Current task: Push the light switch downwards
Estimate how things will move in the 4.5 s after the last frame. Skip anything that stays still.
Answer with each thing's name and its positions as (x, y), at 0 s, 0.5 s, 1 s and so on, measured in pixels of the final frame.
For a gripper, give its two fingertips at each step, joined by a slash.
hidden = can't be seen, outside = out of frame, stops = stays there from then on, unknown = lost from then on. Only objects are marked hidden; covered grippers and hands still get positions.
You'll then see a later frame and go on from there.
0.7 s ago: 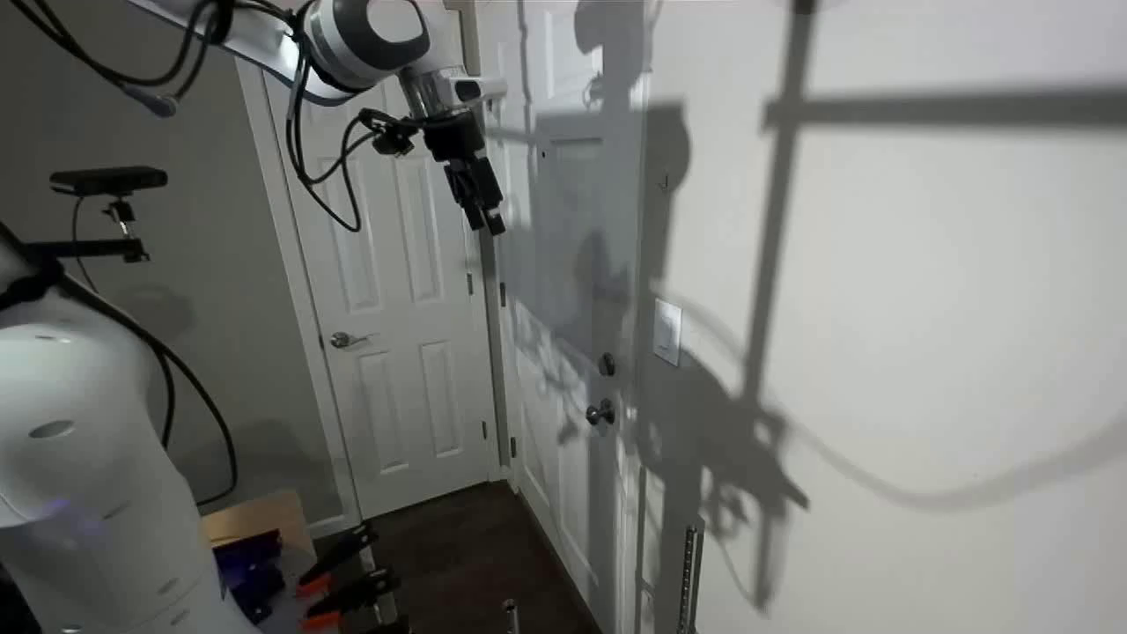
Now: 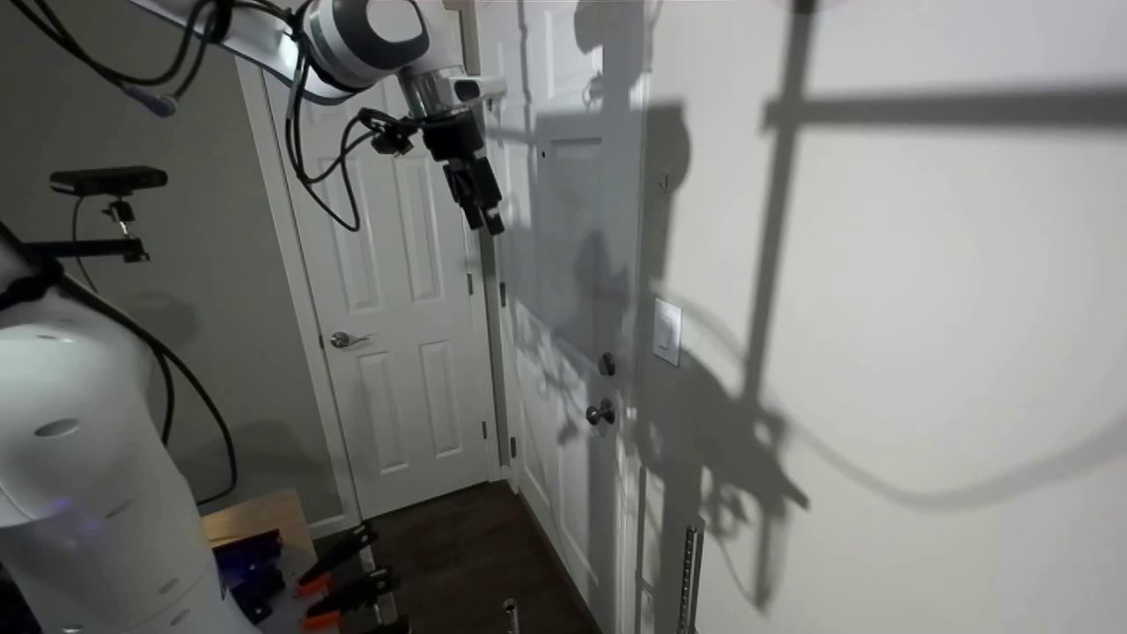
black robot gripper: (498, 232)/(477, 227) (537, 255)/(513, 248) (575, 277)/(550, 269) (603, 290)/(579, 282) (612, 300)/(597, 295) (618, 316)/(612, 313) (630, 328)/(626, 326) (642, 337)/(640, 335) (655, 341)/(653, 339) (662, 343)/(660, 342)

